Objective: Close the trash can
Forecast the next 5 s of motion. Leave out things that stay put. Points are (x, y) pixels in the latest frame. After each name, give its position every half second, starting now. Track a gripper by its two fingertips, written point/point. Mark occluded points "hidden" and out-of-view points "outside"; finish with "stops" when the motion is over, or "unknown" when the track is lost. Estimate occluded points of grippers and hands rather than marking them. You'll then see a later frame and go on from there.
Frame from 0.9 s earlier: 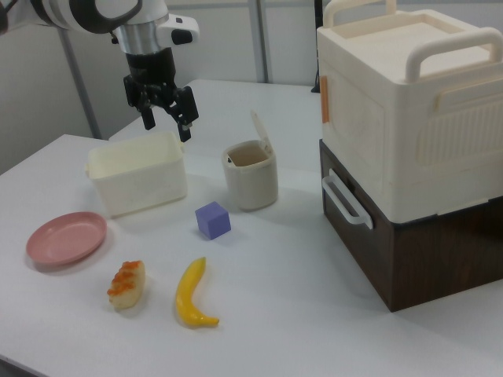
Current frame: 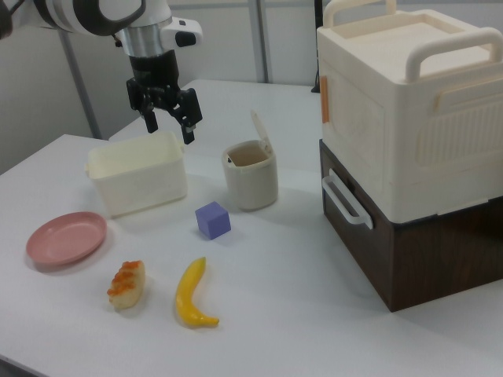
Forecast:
gripper: (188, 141)/(155, 131) (186, 146)/(153, 137) (184, 145)/(151, 136) (189, 136)/(176, 133) (210, 120)/(209, 120) (240, 109)/(240, 108) (260, 96)/(259, 94) (261, 108)/(260, 106) (269, 118)/(269, 116) (269, 127)/(269, 125) (253, 128)/(252, 127)

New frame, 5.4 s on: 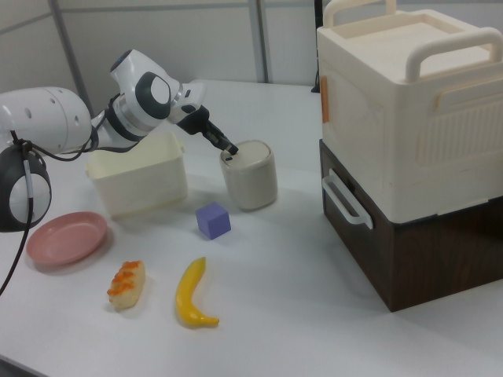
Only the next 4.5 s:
gripper: (237, 152)/(236, 151) (235, 156)/(234, 155) (238, 150)/(236, 149) (253, 134)/(252, 132) (238, 149)/(237, 147) (234, 160)/(233, 158) (231, 161)/(230, 160) (242, 150)/(241, 148) (225, 141)/(220, 136) (183, 144)/(166, 142)

